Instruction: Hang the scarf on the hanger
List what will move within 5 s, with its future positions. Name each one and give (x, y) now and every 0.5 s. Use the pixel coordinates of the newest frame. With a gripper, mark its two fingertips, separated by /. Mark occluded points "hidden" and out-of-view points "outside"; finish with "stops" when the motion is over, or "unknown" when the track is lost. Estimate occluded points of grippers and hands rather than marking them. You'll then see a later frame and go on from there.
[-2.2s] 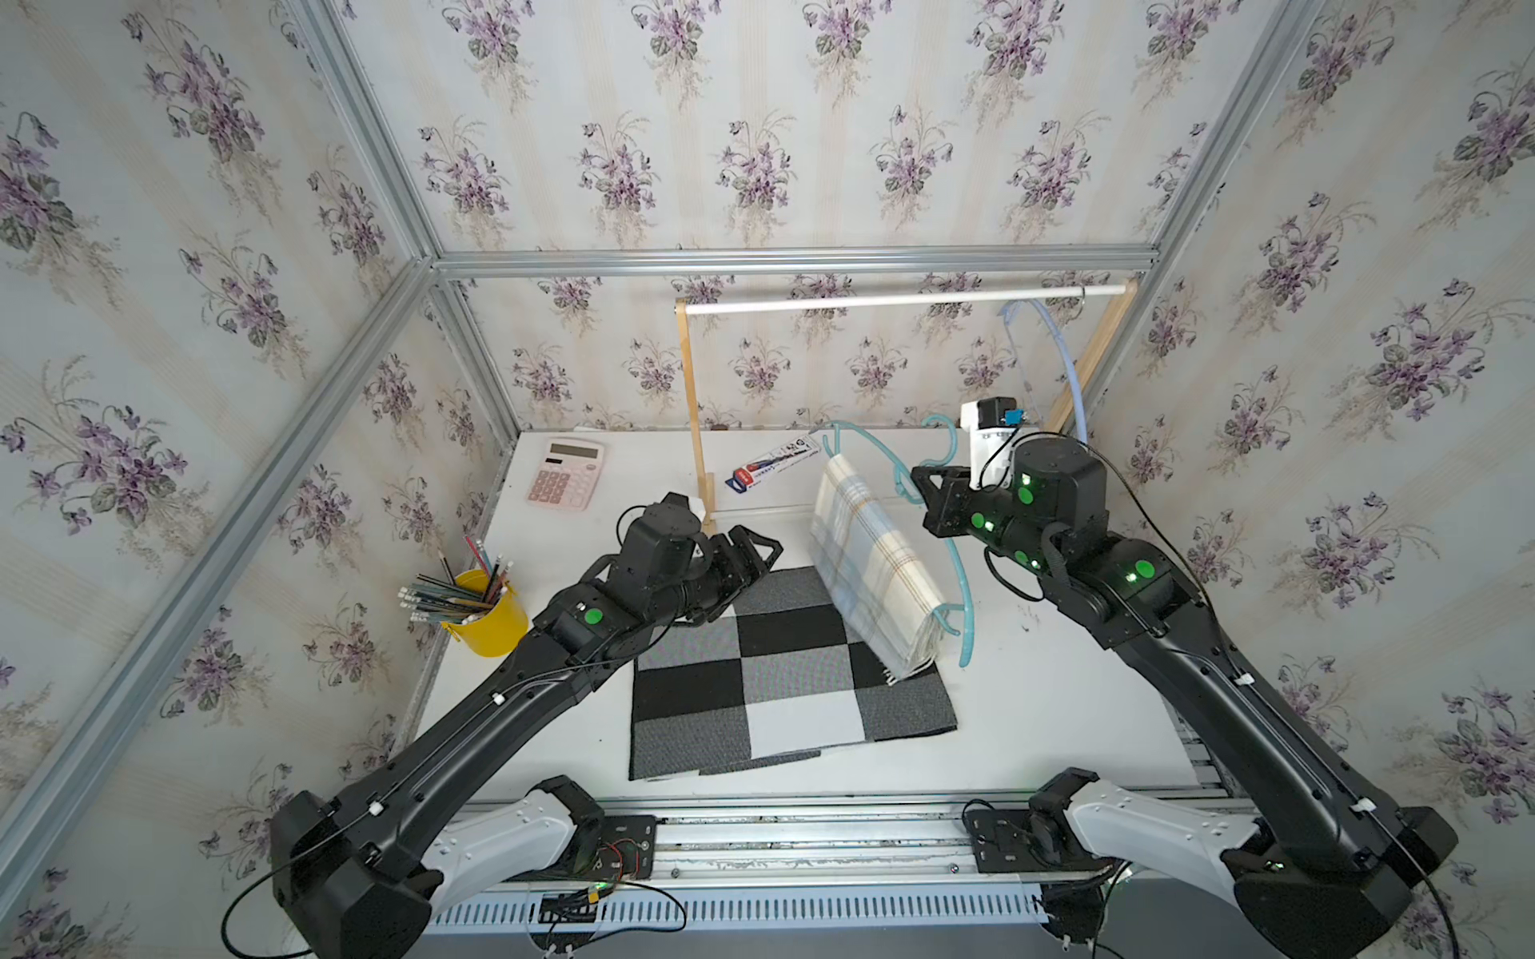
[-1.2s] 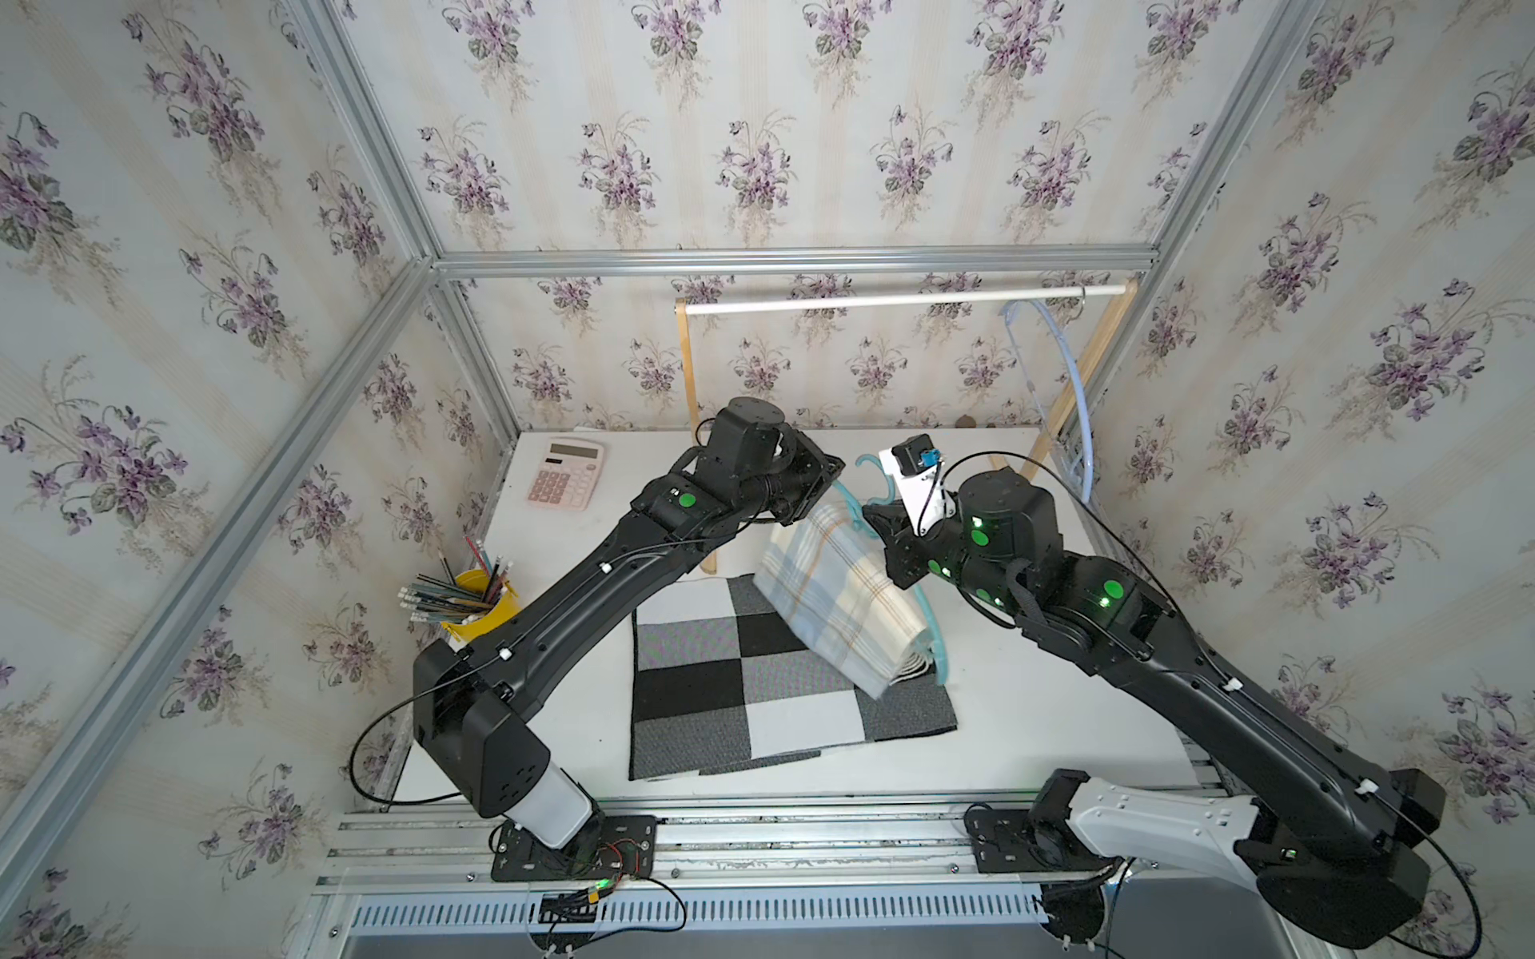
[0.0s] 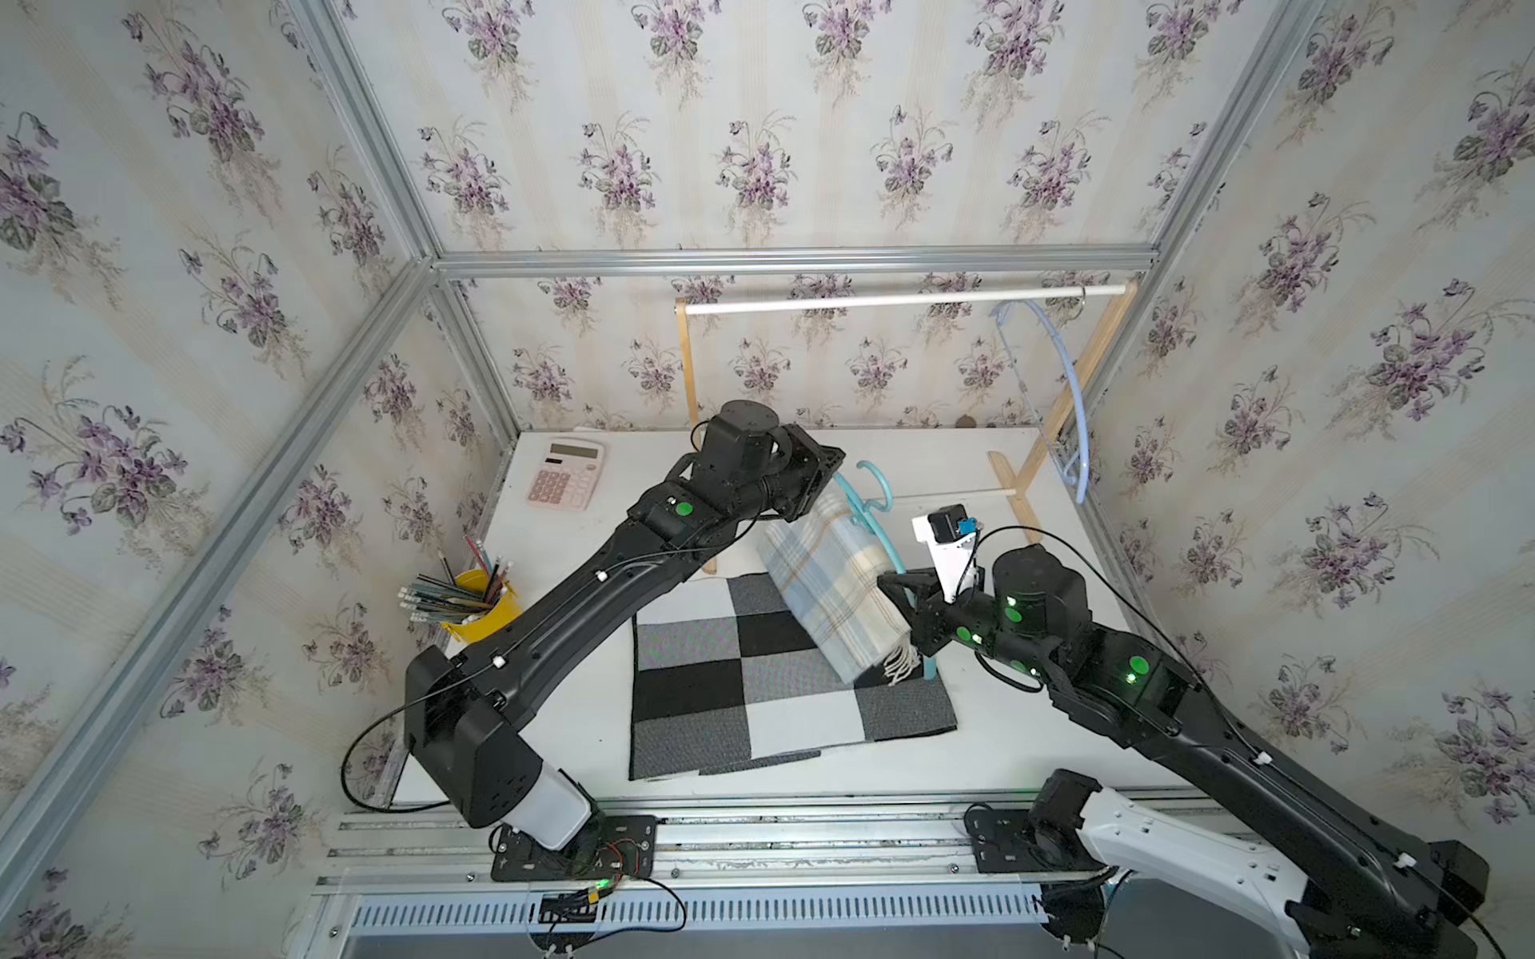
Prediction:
teal hanger: (875, 556) (861, 497) (846, 438) (834, 403) stops
cream plaid scarf: (832, 585) (822, 535) (812, 485) (808, 456) (813, 456) (813, 453) stops
light blue hanger: (1048, 388) (1048, 388) (1048, 388) (1049, 388) (1051, 388) (1055, 388) (1048, 388) (1053, 388) (1053, 388) (1049, 386) (1031, 415)
robot's left gripper: (841, 458)/(843, 455) (710, 486)/(753, 439) (616, 568)/(669, 532) (615, 584)/(670, 550) (619, 598)/(674, 564) (615, 643)/(670, 616) (661, 652)/(708, 630) (705, 656)/(748, 639) stops
robot's right gripper: (880, 577)/(885, 574) (884, 485)/(890, 484) (841, 422)/(847, 423) (810, 401)/(814, 402) (807, 396)/(852, 411) (910, 529)/(964, 536) (1027, 440)/(1103, 458) (1062, 393)/(1131, 401) (1042, 386)/(1080, 385) (1058, 380)/(1067, 380) (1050, 419)/(1058, 420)

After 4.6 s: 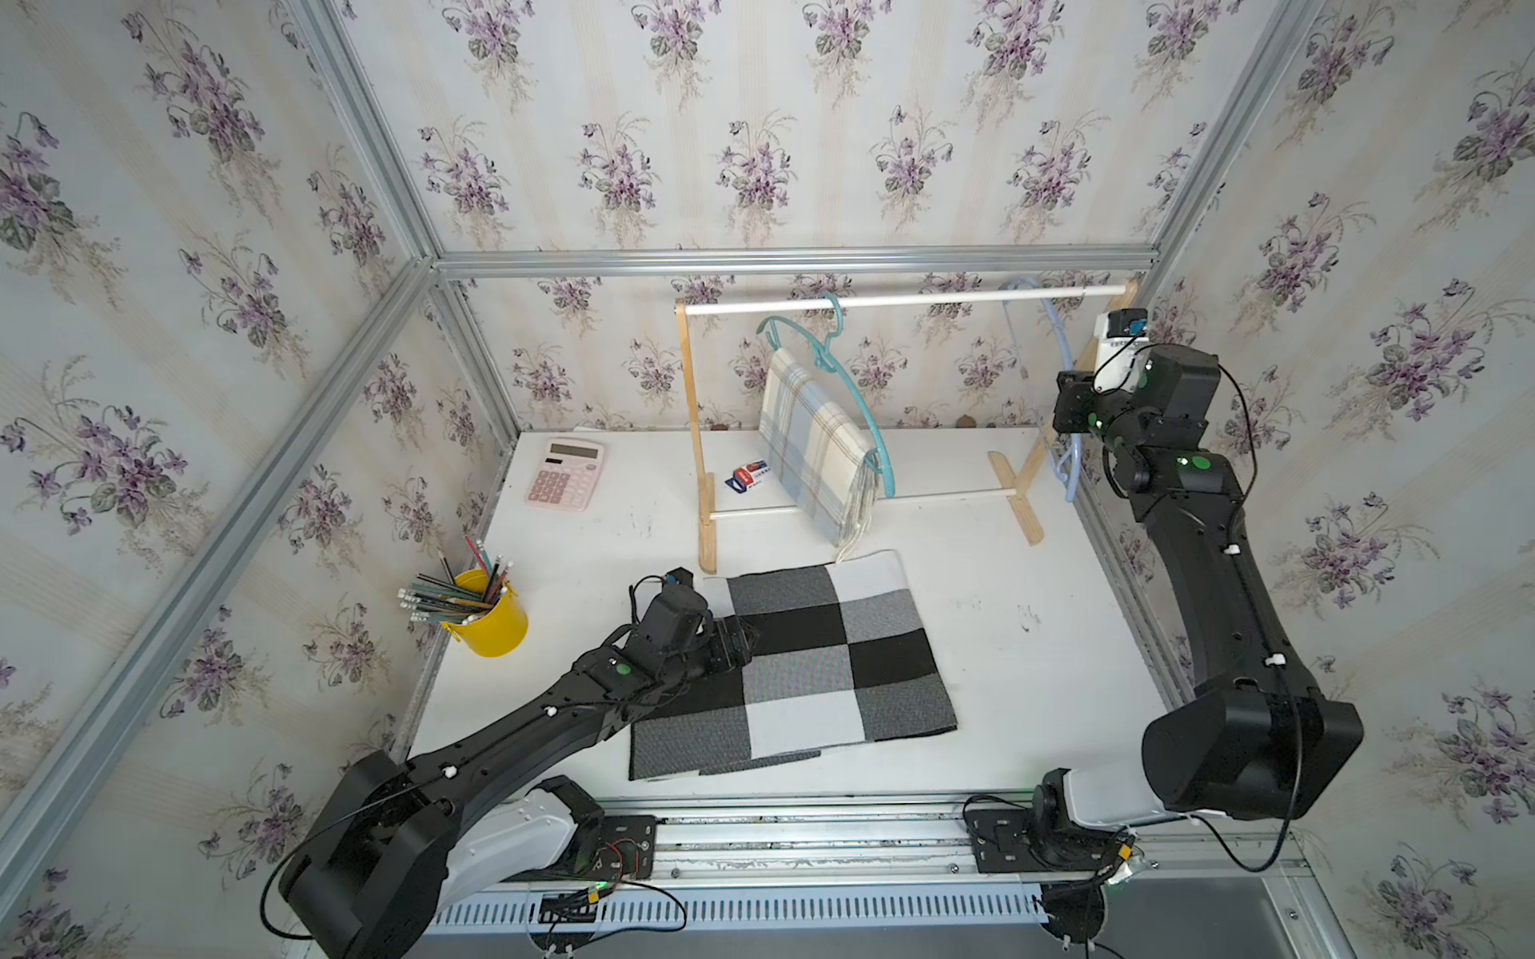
light blue hanger: (1048, 386) (1016, 452) (942, 612) (903, 653) (907, 647) (907, 647) (885, 651) (826, 672) (790, 687) (781, 679) (774, 674)
robot's left gripper: (713, 650)/(756, 636) (709, 646)/(750, 631) (749, 621)/(797, 614) (807, 588)/(864, 573) (832, 570)/(883, 559) (850, 578)/(860, 577) (845, 571)/(847, 571) (792, 618)/(794, 618) (761, 616)/(763, 616) (736, 619)/(738, 618) (725, 621)/(726, 621)
robot's right gripper: (1061, 375)/(1069, 375) (1032, 450)/(1040, 451) (951, 619)/(959, 619) (899, 663)/(907, 661) (881, 654)/(890, 652) (878, 652)/(886, 650) (853, 665)/(912, 645) (902, 618)/(958, 621) (901, 632)/(940, 649) (906, 634)/(912, 637) (837, 638)/(839, 638)

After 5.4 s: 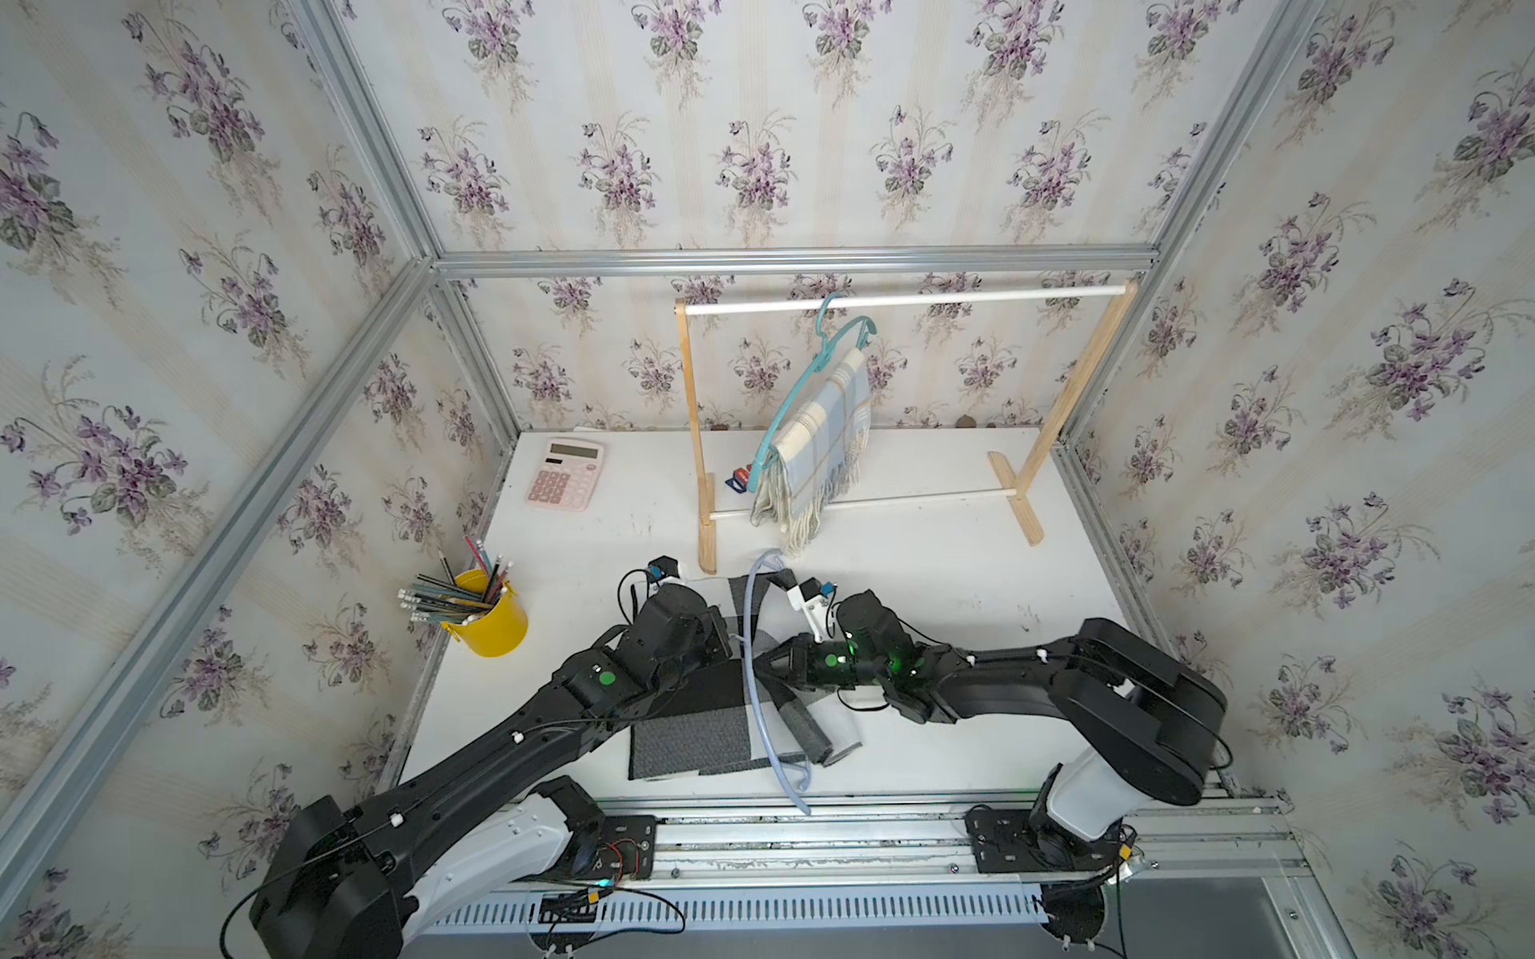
light blue hanger: (770, 674) (746, 676) (756, 685) (759, 689) (761, 690) (766, 685) (769, 682) (776, 673) (794, 668) (815, 664) (832, 658)
robot's left gripper: (724, 626)/(725, 625) (705, 631)/(706, 630) (710, 636)/(711, 635) (714, 634)/(715, 634) (712, 635)/(714, 634) (725, 623)/(726, 622) (731, 618)/(733, 617) (744, 607)/(745, 606) (745, 608)/(746, 608) (785, 599)/(787, 599) (820, 575)/(822, 574)
robot's right gripper: (754, 666)/(755, 666) (734, 649)/(735, 650) (703, 665)/(705, 666) (736, 663)/(767, 673) (789, 625)/(816, 639) (799, 603)/(825, 619) (771, 615)/(773, 615) (744, 599)/(757, 616) (778, 605)/(805, 631) (832, 636)/(874, 638) (830, 708)/(883, 681)

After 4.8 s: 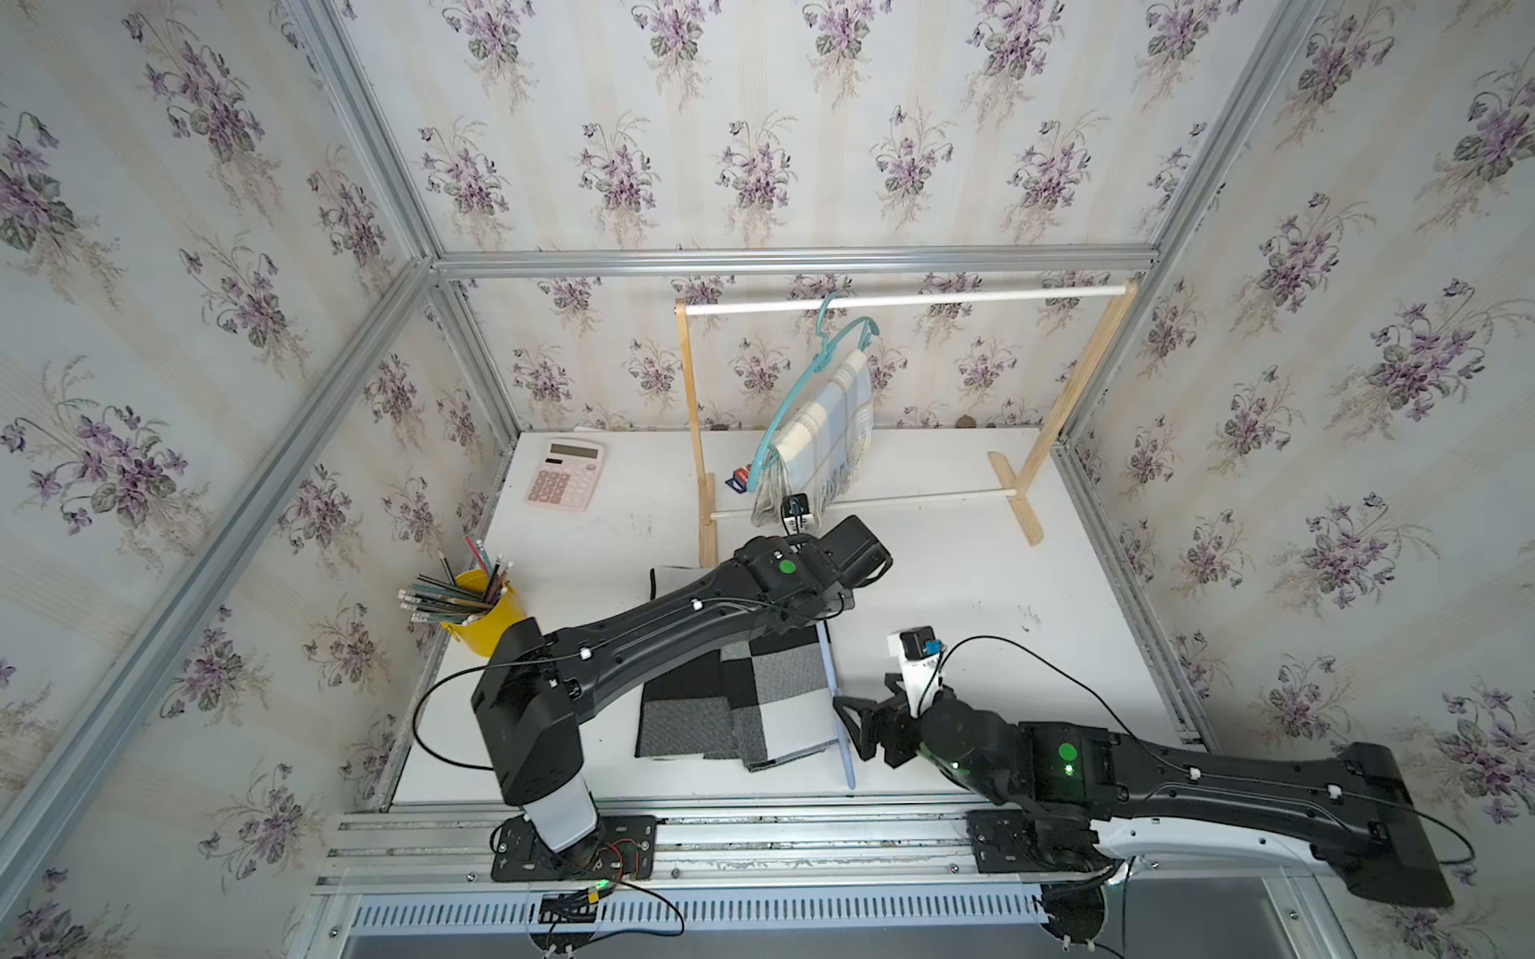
light blue hanger: (828, 662) (837, 652) (841, 648) (844, 645) (847, 643) (847, 643) (847, 643) (849, 643) (851, 643) (875, 622) (923, 593)
black, grey and white checked scarf: (739, 664) (741, 662) (743, 662) (747, 661) (753, 659) (753, 659) (756, 652) (756, 657) (757, 657) (769, 648) (825, 628)
robot's left gripper: (812, 581)/(814, 581) (819, 573)/(821, 573) (815, 572)/(816, 572) (812, 573)/(826, 570) (701, 640)/(759, 629) (713, 659)/(749, 646) (740, 644)/(748, 641) (731, 645)/(751, 638) (739, 647)/(744, 646) (723, 609)/(725, 608) (721, 608)/(723, 607)
robot's right gripper: (836, 698)/(885, 677) (821, 667)/(872, 648) (812, 643)/(840, 633) (832, 636)/(840, 634) (846, 639)/(853, 638) (843, 641)/(849, 640) (842, 642)/(849, 641) (845, 643)/(852, 642) (845, 643)/(852, 642) (881, 611)/(888, 611) (924, 566)/(932, 564)

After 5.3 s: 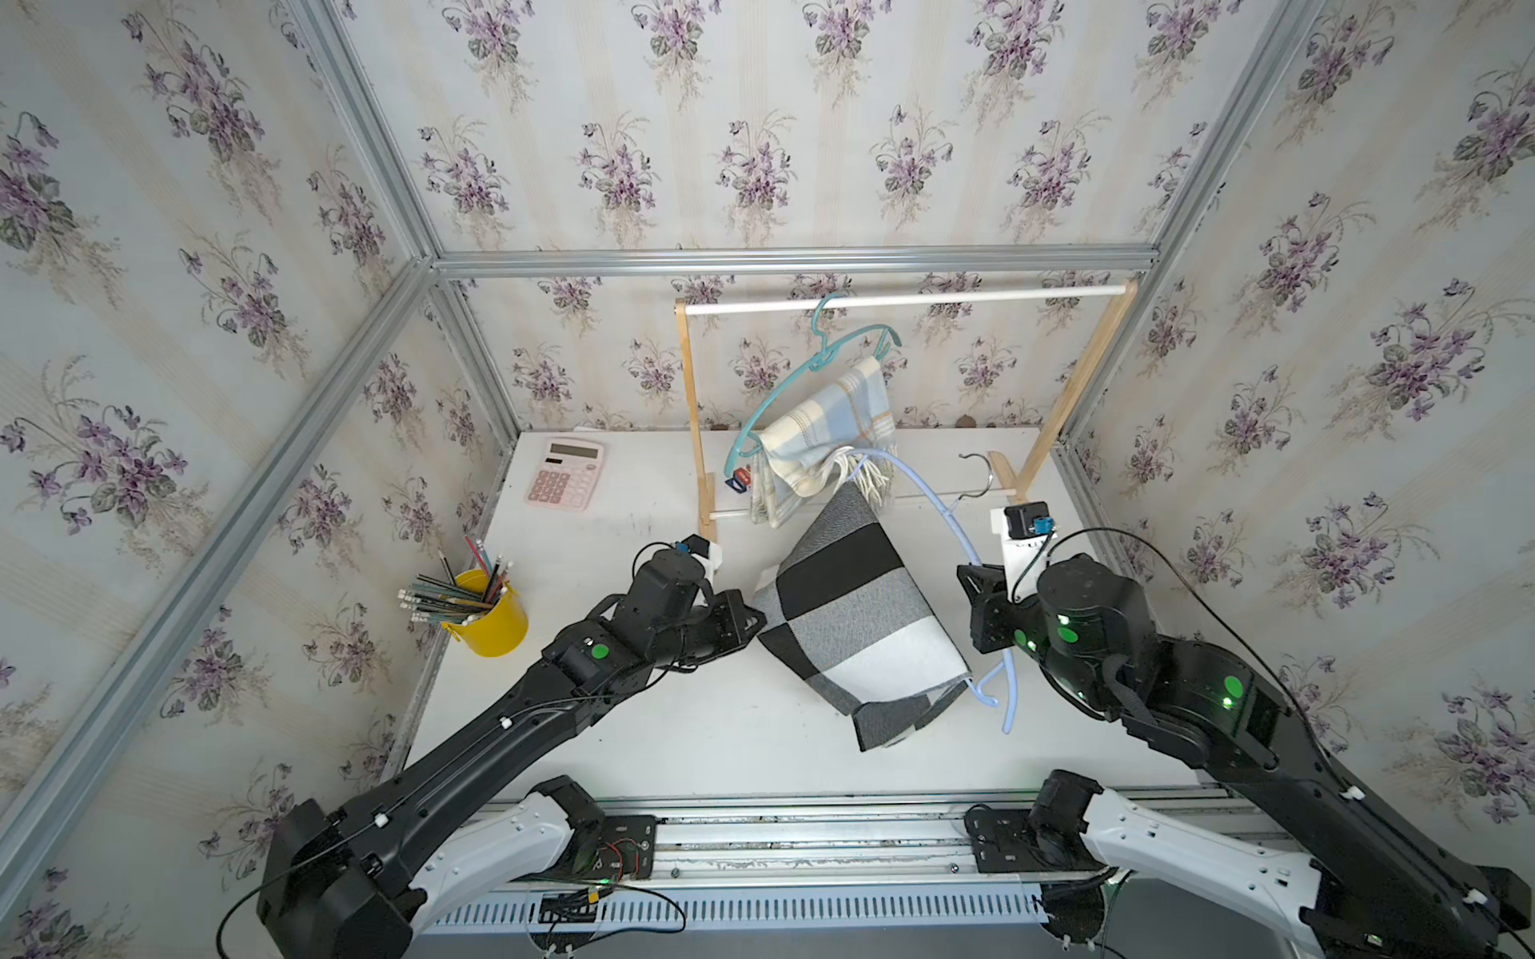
light blue hanger: (952, 575) (1007, 563) (1017, 563) (1036, 551) (1039, 530) (1016, 456) (989, 415) (968, 400) (975, 398) (947, 398) (953, 398)
black, grey and white checked scarf: (859, 616) (914, 595) (919, 599) (945, 583) (1010, 547) (987, 494) (951, 463) (924, 452) (955, 454) (921, 447) (947, 448)
robot's left gripper: (760, 620)/(762, 619) (811, 611)/(813, 610) (808, 619)/(810, 619) (837, 623)/(841, 621) (782, 622)/(822, 615) (738, 630)/(779, 627) (711, 647)/(752, 649) (711, 654)/(753, 656) (707, 653)/(749, 654) (636, 616)/(688, 603) (573, 580)/(624, 577)
robot's right gripper: (959, 568)/(967, 567) (1022, 554)/(1031, 551) (1042, 552)/(1052, 549) (1055, 544)/(1065, 543) (1044, 522)/(1054, 521) (1023, 442)/(1033, 442) (985, 370)/(994, 370) (966, 386)/(974, 385) (948, 394)/(1017, 397) (1025, 495)/(1090, 525) (972, 573)/(1035, 578)

